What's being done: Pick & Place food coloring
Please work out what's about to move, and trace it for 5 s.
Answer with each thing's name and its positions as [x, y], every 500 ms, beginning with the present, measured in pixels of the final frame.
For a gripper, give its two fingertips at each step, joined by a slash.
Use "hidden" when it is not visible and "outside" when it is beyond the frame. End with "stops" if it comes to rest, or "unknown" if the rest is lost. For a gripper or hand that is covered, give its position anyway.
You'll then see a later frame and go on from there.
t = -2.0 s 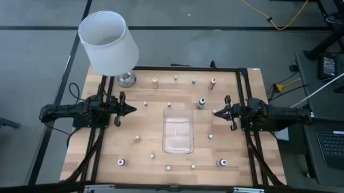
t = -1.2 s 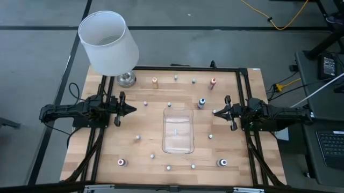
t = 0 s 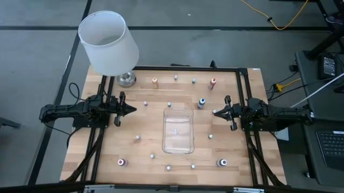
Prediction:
robot's left gripper: [137, 110]/[137, 110] [137, 110]/[137, 110] [137, 110]/[137, 110] [137, 110]/[137, 110] [137, 110]/[137, 110] [137, 110]/[137, 110] [137, 105]/[137, 105] [137, 102]/[137, 102] [137, 103]/[137, 103] [137, 102]/[137, 102] [132, 89]/[132, 89]

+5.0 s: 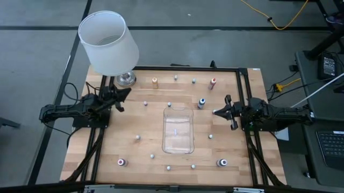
robot's left gripper: [132, 89]/[132, 89] [129, 87]/[129, 87] [136, 89]/[136, 90] [138, 95]/[138, 96] [139, 99]/[141, 105] [145, 101]/[147, 107] [146, 100]/[148, 107] [146, 102]/[147, 105] [150, 103]/[151, 105] [154, 102]/[155, 105] [167, 107]/[168, 109]
robot's right gripper: [214, 113]/[214, 112] [217, 104]/[217, 103] [217, 95]/[217, 94] [210, 95]/[210, 94] [209, 95]/[209, 94] stops

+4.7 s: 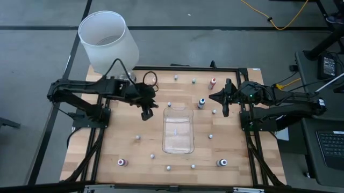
robot's left gripper: [156, 103]/[157, 106] [172, 111]/[173, 113] [175, 119]/[175, 122] [180, 125]/[180, 127] [181, 124]/[181, 126] [181, 123]/[181, 125] [181, 120]/[181, 122] [181, 119]/[181, 123] [178, 114]/[179, 118] [151, 121]/[151, 126] [126, 125]/[128, 130]

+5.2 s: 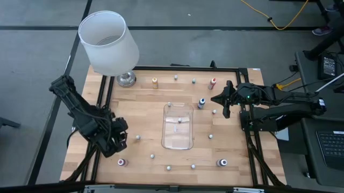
small dropper bottle with white cap: [138, 137] hidden hidden hidden hidden hidden [145, 130] hidden hidden hidden hidden
robot's left gripper: [126, 129]/[128, 134] [132, 134]/[134, 141] [138, 132]/[140, 139] [139, 136]/[141, 143] [139, 138]/[140, 141] [144, 140]/[144, 142] [143, 134]/[144, 137] [153, 121]/[153, 124] [164, 113]/[164, 116] [176, 119]/[175, 121] [177, 121]/[176, 123]

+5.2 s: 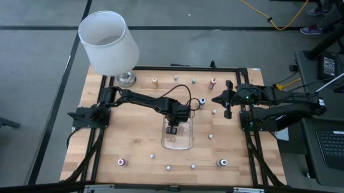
robot's left gripper: [177, 121]/[177, 124] [177, 121]/[177, 124] [177, 119]/[176, 123] [173, 108]/[173, 112] [151, 105]/[151, 110] [149, 117]/[148, 122] [164, 90]/[165, 93] [171, 91]/[174, 93] [171, 96]/[173, 97] [167, 94]/[172, 96] [167, 97]/[173, 99]

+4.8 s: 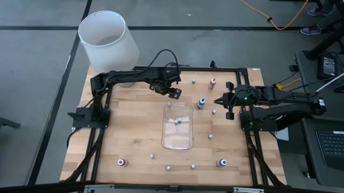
small dropper bottle with white cap: [169, 105] [169, 105] [169, 105] [169, 105] [169, 105] hidden hidden hidden [173, 100] [174, 118] [174, 128]
robot's left gripper: [166, 94]/[173, 96] [167, 98]/[173, 100] [167, 100]/[173, 102] [167, 101]/[173, 104] [168, 102]/[173, 104] [169, 104]/[172, 106] [170, 104]/[171, 105] [179, 97]/[180, 98] [174, 97]/[175, 99] [172, 116]/[171, 118] [175, 126]/[174, 128]

